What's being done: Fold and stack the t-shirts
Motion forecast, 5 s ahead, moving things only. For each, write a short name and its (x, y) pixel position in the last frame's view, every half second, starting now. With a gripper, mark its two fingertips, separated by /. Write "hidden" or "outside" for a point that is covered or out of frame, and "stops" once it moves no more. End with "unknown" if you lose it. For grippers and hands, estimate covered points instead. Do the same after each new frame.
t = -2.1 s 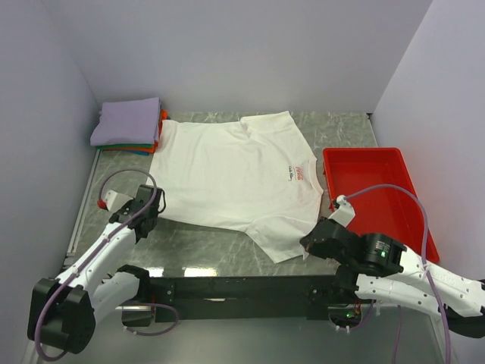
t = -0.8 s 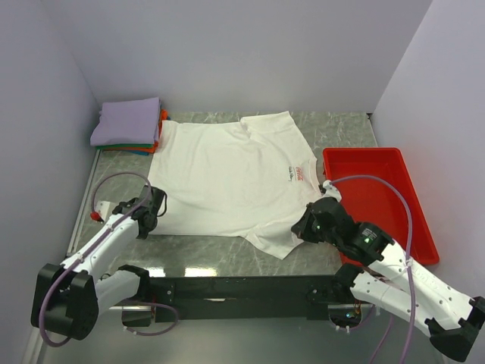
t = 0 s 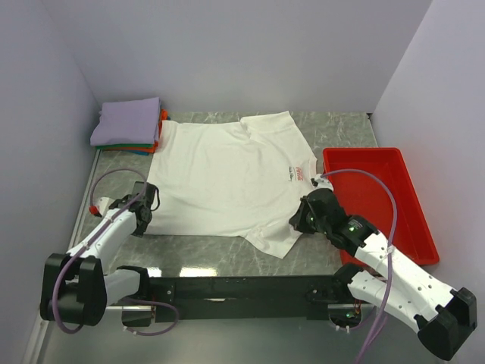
white t-shirt with red print: (234, 183) (234, 183) (234, 183) (233, 182) (233, 182) (232, 179) (230, 173) (230, 169) stops
robot's left gripper: (135, 231)/(139, 222) (136, 236)/(139, 226) (136, 237)/(138, 230) (130, 223)/(130, 223) (123, 226)/(123, 226) (129, 206)/(129, 206) (143, 191)/(143, 191) (145, 179)/(145, 179) (145, 173)/(145, 173) stops
robot's right gripper: (291, 220)/(291, 220) (291, 221)/(291, 221) (291, 221)/(291, 221) (295, 223)/(295, 223) (305, 232)/(305, 232) (300, 216)/(300, 216) (294, 185)/(294, 185) (300, 174)/(300, 174) (304, 175)/(304, 175) stops

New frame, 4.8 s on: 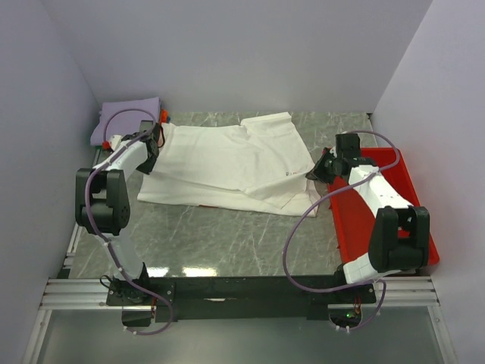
robot's left gripper: (144, 170)/(144, 170) (145, 168)/(145, 168) (147, 167)/(147, 167) (147, 167)/(147, 167) (146, 168)/(149, 162) (146, 180)/(154, 164) (157, 194)/(164, 180) stops
robot's right gripper: (307, 176)/(307, 176) (304, 174)/(304, 174) (303, 167)/(303, 167) (302, 160)/(302, 160) (299, 161)/(303, 164) (287, 175)/(295, 179) (281, 189)/(288, 193) (280, 191)/(281, 192) (274, 170)/(274, 170) (271, 162)/(271, 162) (277, 188)/(284, 192)

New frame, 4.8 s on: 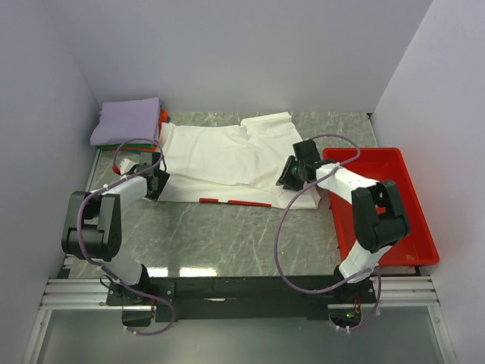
robot's left gripper: (157, 194)/(164, 181) (157, 194)/(163, 181) (156, 194)/(163, 181) (156, 194)/(163, 181) (156, 194)/(163, 181) (156, 194)/(163, 181) (156, 194)/(164, 181) (151, 194)/(159, 177) (136, 210)/(141, 193) (138, 206)/(142, 193) (139, 202)/(141, 195)
robot's right gripper: (277, 183)/(283, 187) (274, 188)/(281, 192) (276, 192)/(277, 192) (274, 181)/(274, 181) (266, 160)/(266, 160) (261, 154)/(261, 154) (252, 154)/(254, 155) (268, 164)/(276, 167) (283, 203)/(291, 208) (295, 205)/(304, 212) (300, 202)/(306, 207)

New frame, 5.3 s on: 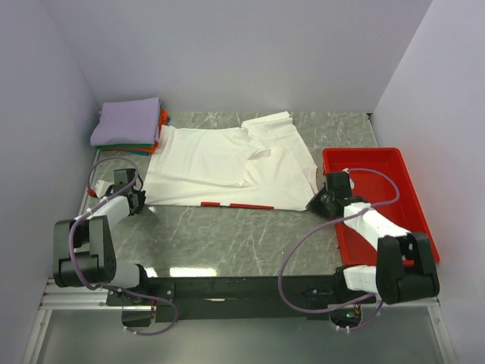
white t-shirt with red print: (232, 166) (232, 177) (231, 190) (231, 196) stops
robot's left gripper: (140, 202)/(140, 202) (131, 217)/(131, 217) (124, 233)/(124, 226) (122, 217)/(125, 200) (135, 176)/(139, 168) (151, 161)/(156, 157) (150, 155)/(154, 152) (146, 153)/(151, 149) (150, 156)/(155, 152) (151, 156)/(153, 155) (152, 155)/(152, 155)
robot's right gripper: (309, 206)/(309, 206) (315, 208)/(315, 208) (313, 230)/(315, 231) (299, 215)/(311, 224) (275, 168)/(288, 174) (277, 156)/(289, 162) (278, 157)/(289, 163) (277, 158)/(287, 164) (276, 160)/(287, 166) stops

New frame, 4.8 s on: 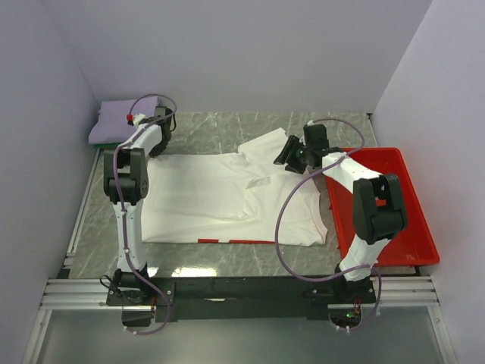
white t-shirt with red print: (231, 196) (230, 194) (230, 195) (230, 195) (230, 195) (230, 195) (229, 195) (229, 196) (229, 199) (228, 203) (229, 207)
robot's left gripper: (152, 156)/(152, 156) (149, 145)/(149, 145) (150, 150)/(150, 150) (151, 151)/(151, 151) (152, 152)/(152, 152) (152, 152)/(152, 152) (150, 155)/(150, 155) (149, 151)/(149, 151) (147, 154)/(147, 154) (142, 163)/(142, 163) (141, 174)/(141, 174)
robot's right gripper: (275, 162)/(285, 167) (277, 161)/(288, 166) (284, 135)/(295, 141) (287, 137)/(296, 143) (287, 138)/(294, 143) (287, 141)/(289, 142) (291, 145)/(291, 145) (299, 144)/(299, 144) (306, 153)/(306, 153) (308, 170)/(308, 170) (309, 185)/(309, 185)

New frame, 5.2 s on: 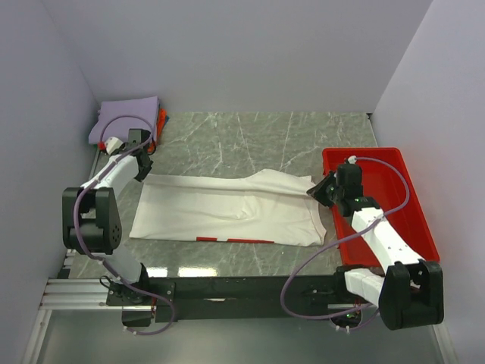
robot's left gripper: (141, 175)/(141, 175) (142, 184)/(142, 184) (141, 187)/(141, 187) (139, 195)/(140, 194) (139, 190)/(143, 180) (162, 184)/(166, 179) (163, 186)/(167, 181) (168, 185)/(172, 181) (227, 170)/(240, 166) (261, 176)/(273, 175) (269, 187)/(275, 188)
robot's right gripper: (309, 191)/(309, 191) (307, 205)/(307, 205) (307, 209)/(307, 209) (308, 210)/(308, 210) (303, 199)/(313, 206) (277, 180)/(290, 185) (271, 188)/(279, 190) (276, 194)/(276, 194) (285, 187)/(294, 190) (305, 184)/(315, 189) (305, 188)/(315, 193)

